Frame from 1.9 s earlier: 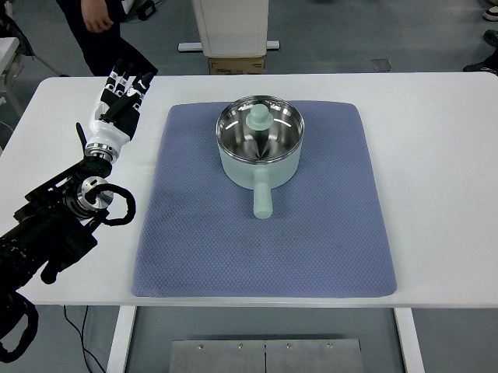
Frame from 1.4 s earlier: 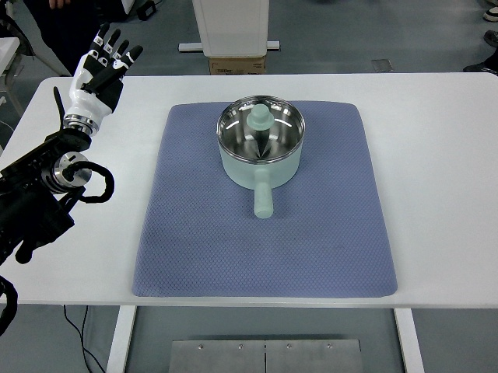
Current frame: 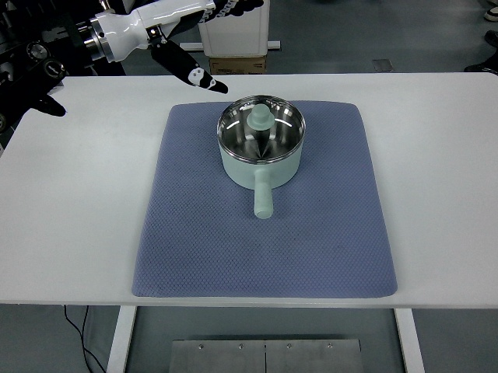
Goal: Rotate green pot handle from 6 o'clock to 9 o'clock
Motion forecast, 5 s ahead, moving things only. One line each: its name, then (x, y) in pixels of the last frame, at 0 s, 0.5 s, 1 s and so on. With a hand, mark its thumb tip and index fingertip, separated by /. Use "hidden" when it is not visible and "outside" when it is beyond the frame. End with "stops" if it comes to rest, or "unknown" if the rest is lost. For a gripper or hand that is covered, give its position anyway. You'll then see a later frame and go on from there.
green pot with lid: (260, 146) (260, 146) (260, 146) (260, 146) (260, 146) (260, 146) (260, 146) (258, 146) (255, 146) (251, 145) (249, 145)
black and white robot hand: (226, 90)/(262, 2) (241, 136)/(301, 80) (256, 182)/(340, 158) (250, 218)/(337, 211) (236, 229)/(317, 229) (227, 230)/(305, 235) (217, 231)/(292, 240) (207, 226)/(281, 235) (192, 218)/(266, 225) (179, 210)/(252, 215) (177, 212)/(250, 216)

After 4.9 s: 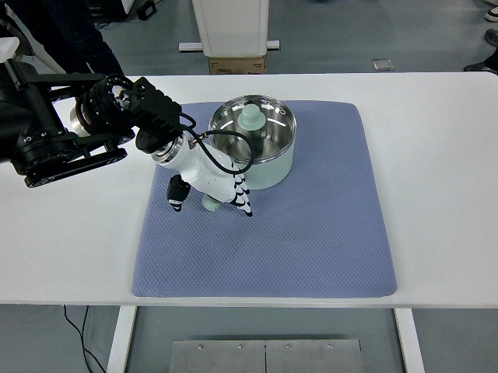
green pot with lid: (250, 145) (248, 145) (245, 144) (240, 142) (237, 141) (234, 139) stops
black and white robot hand: (177, 211)/(251, 215) (171, 216)/(245, 218) (156, 212)/(230, 210) (143, 205)/(217, 200) (133, 201)/(206, 195) (123, 187)/(195, 178) (120, 172)/(191, 155) (133, 132)/(178, 99) (158, 72)/(158, 15) (151, 59)/(133, 0) (156, 65)/(129, 21)

